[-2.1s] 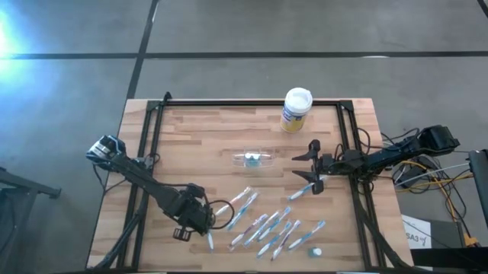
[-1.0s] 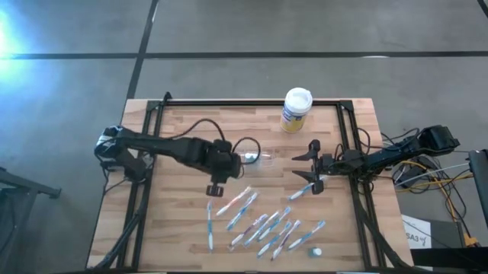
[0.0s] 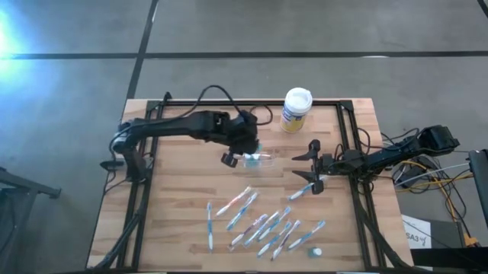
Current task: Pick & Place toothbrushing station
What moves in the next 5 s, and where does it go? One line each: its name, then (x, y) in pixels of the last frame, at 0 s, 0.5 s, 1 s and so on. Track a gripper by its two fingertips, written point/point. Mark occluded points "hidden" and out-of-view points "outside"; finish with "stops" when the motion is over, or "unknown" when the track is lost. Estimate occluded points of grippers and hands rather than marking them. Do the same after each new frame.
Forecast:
robot's left gripper: (251, 138)/(249, 143) (253, 136)/(250, 140) (255, 140)/(251, 144) (254, 142)/(250, 145) (253, 142)/(249, 145) (254, 144)/(251, 147) (254, 146)/(251, 149) (255, 146)/(252, 149) (258, 144)/(252, 149) (246, 137)/(241, 143) (228, 134)/(226, 139)

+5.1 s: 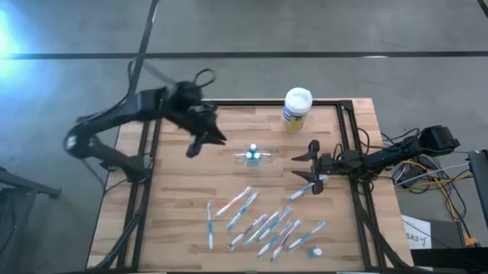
robot's left gripper: (225, 138)/(224, 141) (207, 149)/(207, 149) (197, 148)/(197, 148) (198, 149)/(198, 149) (199, 152)/(200, 153) (200, 153)/(200, 154) (200, 157)/(200, 157) stops
robot's right gripper: (292, 171)/(291, 160) (292, 171)/(291, 160) (290, 171)/(289, 160) (291, 180)/(292, 170) (309, 231)/(312, 220) (302, 268)/(303, 254) (313, 269)/(314, 255) (316, 260)/(318, 247) stops

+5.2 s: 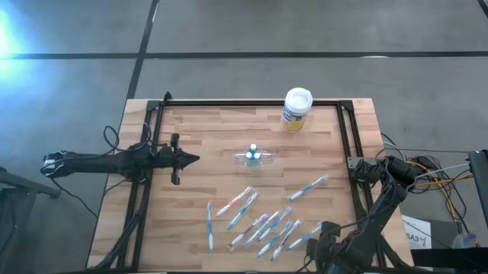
small teal mouthwash bottle: hidden hidden hidden (266, 180) (254, 154) (250, 149) hidden hidden hidden hidden hidden
robot's right gripper: (317, 258)/(318, 246) (315, 253)/(316, 248) (299, 234)/(300, 230) (269, 180)/(270, 175) (261, 144)/(263, 141) (245, 139)/(246, 135) (246, 141)/(247, 137) (247, 142)/(249, 139) (245, 149)/(247, 146) (248, 154)/(249, 150) (249, 157)/(250, 153)

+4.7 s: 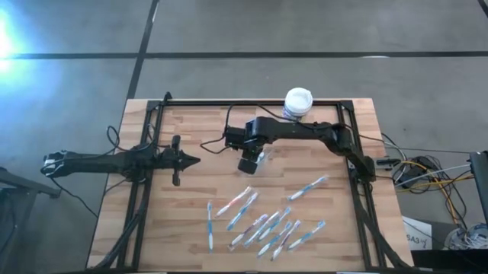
small teal mouthwash bottle: hidden hidden hidden hidden (256, 152) (256, 152) (256, 152) (256, 152) (250, 150) (245, 149) (244, 149)
small teal mouthwash bottle: hidden hidden hidden hidden (251, 156) (251, 156) (251, 156) (251, 156) (246, 155) (241, 154) (239, 154)
small teal mouthwash bottle: (261, 157) (261, 157) (261, 157) hidden (261, 157) (261, 157) (261, 157) (261, 157) (254, 154) (250, 153) (249, 153)
clear plastic organizer: (256, 159) (256, 159) (256, 159) (256, 159) (256, 159) (256, 159) (256, 159) (256, 159) (252, 158) (247, 157) (246, 157)
robot's left gripper: (200, 161)/(200, 161) (200, 161)/(200, 161) (200, 160)/(200, 162) (200, 161)/(200, 161) (201, 171)/(201, 171) (209, 169)/(209, 169) (227, 166)/(227, 166) (233, 160)/(233, 160) (233, 158)/(234, 158) (233, 157)/(233, 157) (229, 152)/(229, 152)
robot's right gripper: (249, 155)/(251, 152) (250, 157)/(251, 154) (247, 157)/(249, 150) (246, 152)/(248, 143) (266, 150)/(267, 146) (278, 152)/(278, 152) (275, 163)/(275, 163) (257, 182)/(257, 182) (244, 177)/(244, 177) (236, 173)/(236, 173) (248, 172)/(248, 172)

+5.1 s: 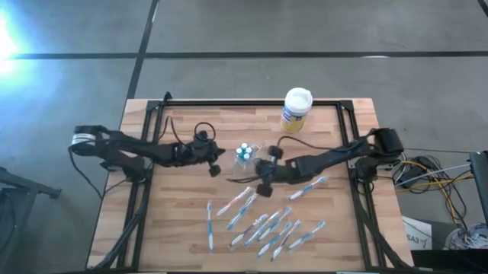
small teal mouthwash bottle: (244, 149) (244, 149) (244, 149) (244, 149) (244, 149) (243, 151) (241, 152) (240, 154) (239, 156) stops
small teal mouthwash bottle: (246, 159) (246, 159) (246, 159) (246, 159) (246, 159) (243, 160) (239, 162) (236, 163) (232, 165) stops
small teal mouthwash bottle: (249, 153) (249, 153) (249, 153) (249, 153) (249, 153) (246, 155) (244, 157) (241, 159) (239, 163) stops
clear plastic organizer: (246, 157) (246, 157) (246, 157) (246, 157) (246, 157) (244, 158) (241, 159) (238, 160) (236, 163) stops
robot's left gripper: (226, 149)/(226, 150) (223, 166)/(223, 166) (229, 189)/(229, 189) (239, 186)/(239, 186) (240, 179)/(240, 179) (239, 176)/(239, 176) (235, 175)/(235, 175) (227, 171)/(227, 171) (225, 171)/(225, 171) (226, 176)/(226, 177) (216, 180)/(216, 180)
robot's right gripper: (255, 168)/(255, 167) (265, 142)/(265, 142) (258, 123)/(258, 123) (252, 127)/(252, 127) (254, 132)/(254, 132) (255, 136)/(255, 136) (255, 141)/(255, 141) (254, 149)/(254, 148) (253, 155)/(253, 155) (253, 150)/(253, 150) (256, 148)/(256, 148)

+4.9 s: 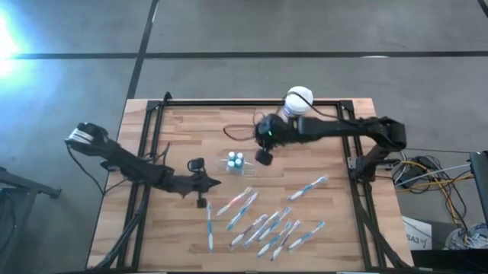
robot's left gripper: (222, 183)/(222, 184) (207, 170)/(207, 170) (205, 162)/(205, 162) (213, 165)/(213, 165) (219, 166)/(219, 166) (214, 164)/(214, 165) (205, 179)/(205, 179) (196, 174)/(196, 174) (196, 175)/(196, 175) (196, 179)/(196, 179) (198, 175)/(197, 175)
robot's right gripper: (255, 142)/(255, 142) (252, 177)/(252, 177) (247, 184)/(247, 184) (249, 175)/(249, 175) (252, 171)/(253, 171) (252, 175)/(252, 174) (271, 181)/(271, 181) (288, 155)/(288, 155) (295, 157)/(295, 156) (298, 155)/(297, 155) (302, 153)/(302, 152)

